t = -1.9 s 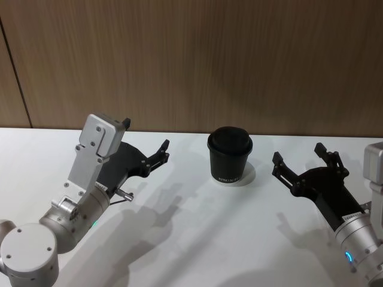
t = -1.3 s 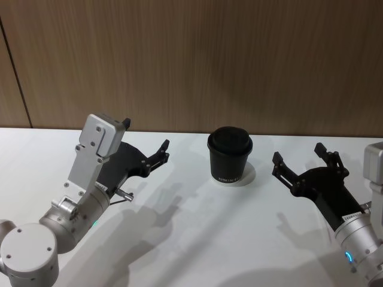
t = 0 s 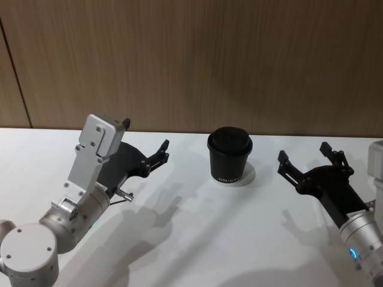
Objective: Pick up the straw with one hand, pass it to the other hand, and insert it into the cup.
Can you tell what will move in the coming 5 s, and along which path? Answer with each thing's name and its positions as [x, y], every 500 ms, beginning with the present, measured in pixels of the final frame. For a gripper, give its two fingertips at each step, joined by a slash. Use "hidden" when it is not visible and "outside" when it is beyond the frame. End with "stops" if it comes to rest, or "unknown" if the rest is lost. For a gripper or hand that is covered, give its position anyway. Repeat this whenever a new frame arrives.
robot's right gripper: [282, 154]/[323, 145] [297, 157]/[337, 149] [306, 174]/[345, 165] [307, 193]/[345, 183] [306, 207]/[344, 197] [306, 214]/[343, 204] [306, 218]/[343, 210] [306, 222]/[343, 216] [305, 224]/[342, 220] stops

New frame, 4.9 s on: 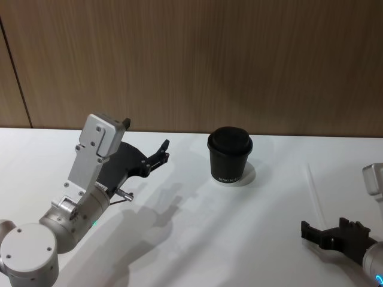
white straw: [317, 203] [317, 203] [317, 203] [316, 203] [311, 203] [308, 203] [310, 199] [312, 171] [311, 139] [313, 111] [302, 95]
robot's right gripper: [304, 226]/[341, 221] [304, 226]/[341, 221] [307, 225]/[337, 221] [317, 224]/[328, 223] [323, 224]/[324, 224] [323, 224]/[324, 224] [325, 220]/[326, 220] [328, 200]/[330, 200] [331, 171]/[332, 171] [336, 147]/[337, 147] [331, 135]/[332, 134]

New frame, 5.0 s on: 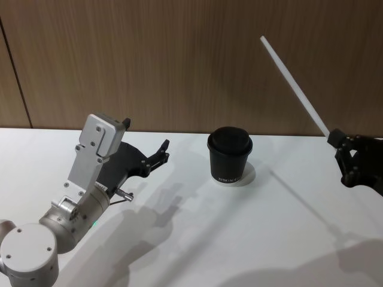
white straw: [302, 95] [278, 91] [260, 89] [250, 90] stops
robot's left gripper: [129, 120]/[166, 142] [129, 120]/[166, 142] [129, 120]/[166, 142] [131, 119]/[168, 141] [138, 106]/[175, 130] [141, 96]/[177, 115] [156, 89]/[187, 102] [180, 76]/[205, 85] [202, 67]/[224, 76] [212, 61]/[232, 71] [217, 57]/[236, 67]
robot's right gripper: [331, 135]/[332, 134] [313, 130]/[315, 129] [298, 129]/[299, 128] [292, 129]/[293, 128] stops

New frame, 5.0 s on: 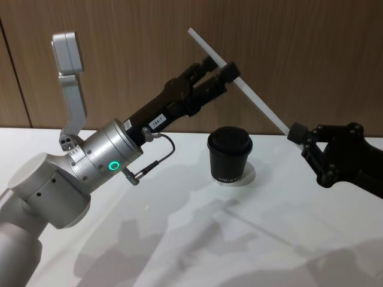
white straw: [247, 90] [247, 90] [247, 90] [245, 90] [242, 90] [239, 91] [231, 90] [229, 85] [227, 80] [223, 82] [224, 84]
robot's left gripper: [217, 57]/[236, 67] [223, 57]/[234, 62] [225, 61]/[227, 62] [224, 62]/[225, 62] [224, 62]/[225, 62] [224, 63]/[224, 63] [219, 65]/[220, 66] [224, 61]/[225, 62] [227, 56]/[228, 57] [225, 60]/[226, 61] [227, 62]/[228, 63]
robot's right gripper: [290, 130]/[291, 129] [290, 130]/[291, 129] [290, 130]/[291, 129] [290, 130]/[291, 129] [284, 133]/[292, 123] [276, 141]/[296, 114] [273, 148]/[301, 110] stops

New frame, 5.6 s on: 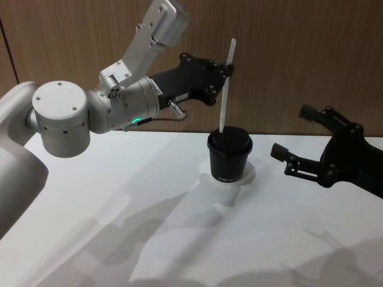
white straw: [226, 87] [225, 92] [224, 97] [223, 100] [221, 103] [208, 107] [202, 110] stops
robot's left gripper: [230, 66]/[231, 67] [230, 70]/[231, 71] [230, 74]/[231, 75] [228, 78]/[229, 79] [226, 78]/[230, 83] [222, 72]/[238, 90] [215, 69]/[240, 98] [214, 72]/[241, 102] [218, 74]/[247, 104] stops
robot's right gripper: [273, 148]/[301, 110] [273, 148]/[301, 110] [273, 148]/[301, 110] [273, 148]/[301, 110] [273, 148]/[301, 110] [273, 148]/[301, 110] [273, 140]/[302, 103] [277, 92]/[314, 69] [271, 68]/[311, 51] [255, 70]/[294, 48] [245, 68]/[285, 42]

